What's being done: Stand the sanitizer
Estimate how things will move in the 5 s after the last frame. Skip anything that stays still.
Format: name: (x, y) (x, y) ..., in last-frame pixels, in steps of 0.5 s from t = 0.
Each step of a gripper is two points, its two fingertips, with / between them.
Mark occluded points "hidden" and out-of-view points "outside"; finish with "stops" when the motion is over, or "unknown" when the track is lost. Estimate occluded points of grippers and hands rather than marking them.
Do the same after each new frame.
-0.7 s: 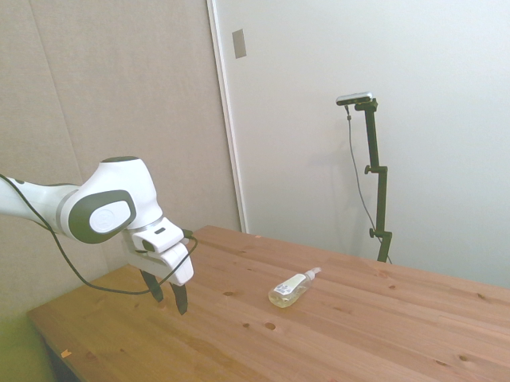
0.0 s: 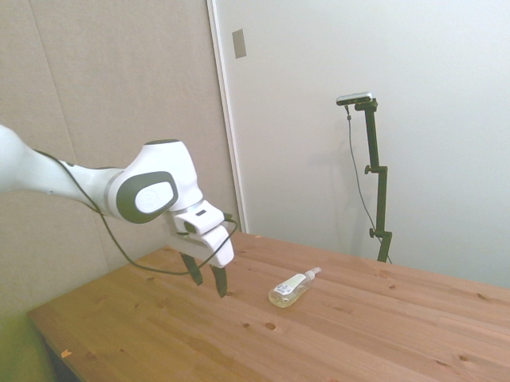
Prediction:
clear sanitizer pump bottle: (292, 289) (292, 289) (292, 289) (292, 289) (292, 289) (292, 288) (292, 288) (293, 277) (294, 266) (295, 257) (301, 257)
gripper: (222, 292)/(201, 281) (278, 265)/(257, 257) (312, 266)/(292, 257) (320, 274)/(301, 265) (322, 276)/(304, 267) (322, 277)/(308, 269) (318, 275)/(313, 272) (318, 265)/(318, 264) (315, 240)/(315, 240) (309, 226)/(309, 226) (307, 229)/(307, 228)

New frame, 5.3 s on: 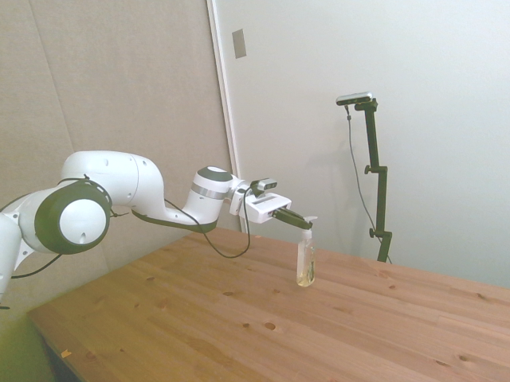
clear sanitizer pump bottle: (306, 258) (307, 261) (308, 264) (306, 265) (301, 266) (297, 268) (295, 268) stops
gripper: (306, 225)/(307, 224) (306, 228)/(306, 228) (307, 232)/(307, 232) (303, 232)/(306, 230) (298, 233)/(305, 228) (293, 236)/(303, 228) (285, 237)/(294, 229) (279, 246)/(288, 237) (271, 245)/(276, 235) (254, 250)/(250, 241) (234, 263)/(220, 254)

